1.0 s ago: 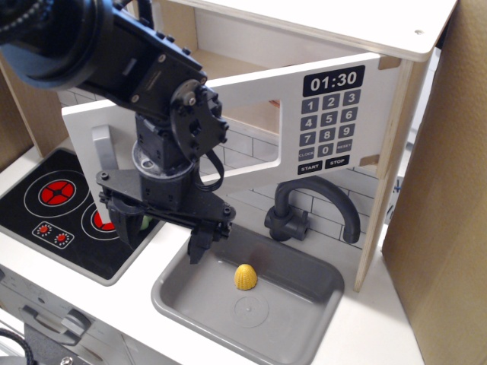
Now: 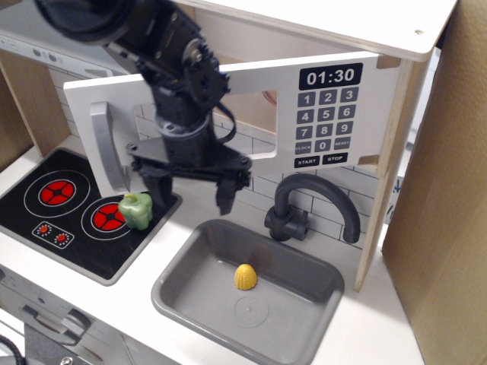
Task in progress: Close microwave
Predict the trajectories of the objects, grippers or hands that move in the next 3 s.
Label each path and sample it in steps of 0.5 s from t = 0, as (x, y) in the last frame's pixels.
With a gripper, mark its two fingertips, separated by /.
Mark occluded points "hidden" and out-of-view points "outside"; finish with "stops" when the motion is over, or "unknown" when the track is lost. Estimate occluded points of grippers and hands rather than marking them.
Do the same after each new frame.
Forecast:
white microwave door: (238, 125) (240, 112) (244, 97) (252, 83) (258, 74) stops
black robot gripper: (164, 208)/(224, 214) (188, 173)/(246, 181) (194, 146)/(249, 154) (205, 126)/(258, 131) (211, 111)/(263, 114) (197, 133)/(251, 138) (171, 163)/(229, 175)

